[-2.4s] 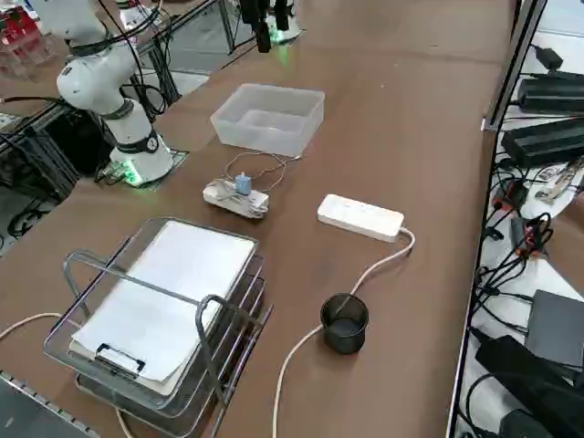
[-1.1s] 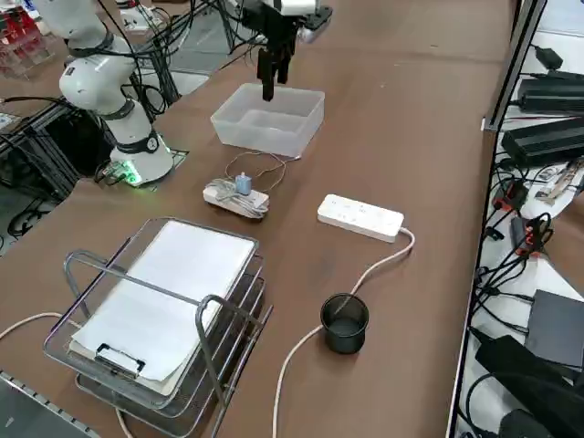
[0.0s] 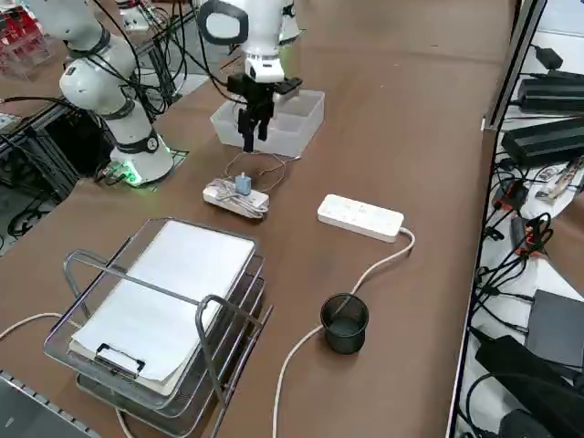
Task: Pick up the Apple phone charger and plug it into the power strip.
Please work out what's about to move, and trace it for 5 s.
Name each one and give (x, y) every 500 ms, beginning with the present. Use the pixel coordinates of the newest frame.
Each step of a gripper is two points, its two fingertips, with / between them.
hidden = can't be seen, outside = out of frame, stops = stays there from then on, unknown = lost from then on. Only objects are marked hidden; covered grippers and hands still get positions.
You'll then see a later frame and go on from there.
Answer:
light blue phone charger: (243, 184) (243, 184) (243, 184) (243, 184) (243, 184) (243, 184) (243, 185) (246, 183) (251, 179) (255, 175) (278, 157)
gripper: (249, 151)/(263, 140) (242, 167)/(255, 156) (240, 180)/(253, 168) (239, 185)/(252, 173) (238, 187)/(250, 177) (236, 189)/(246, 180) (237, 188)/(244, 183) (239, 188)/(245, 183) (244, 185)/(250, 180) (250, 180)/(257, 175) (265, 157)/(273, 152)

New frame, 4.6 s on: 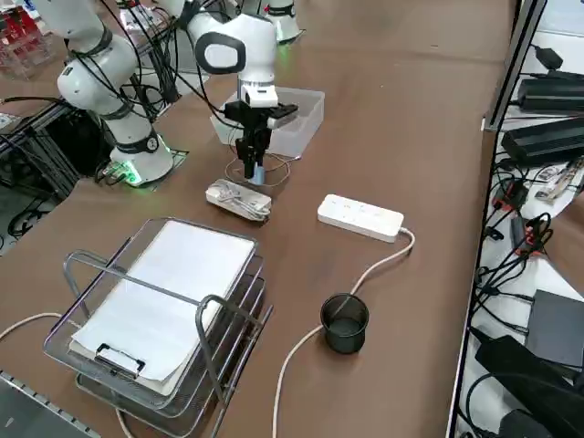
light blue phone charger: (256, 174) (285, 151) (310, 139) (328, 158) (331, 169) (329, 176) (327, 183) (328, 186) (329, 188) stops
gripper: (251, 177)/(258, 173) (273, 149)/(280, 144) (310, 140)/(317, 134) (325, 163)/(332, 156) (324, 181)/(331, 173) (322, 183)/(329, 175) (321, 187)/(327, 180) (325, 188)/(331, 180) (326, 191)/(332, 184) stops

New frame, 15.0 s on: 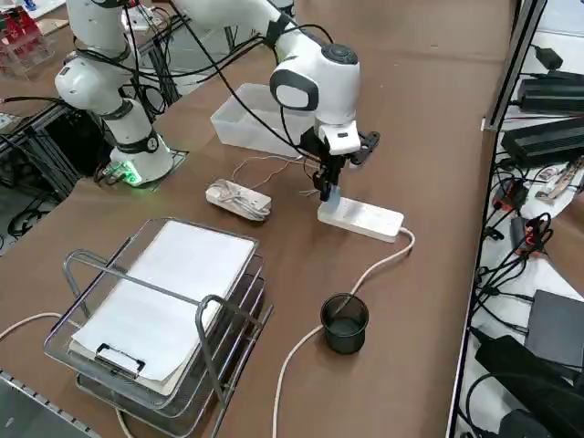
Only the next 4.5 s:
gripper: (325, 198)/(332, 190) (325, 198)/(332, 191) (326, 199)/(332, 191) (326, 199)/(332, 191) (326, 201)/(332, 193) (326, 206)/(336, 194) (328, 203)/(344, 183) (327, 174)/(344, 153) (314, 127)/(330, 105) (294, 85)/(312, 64)

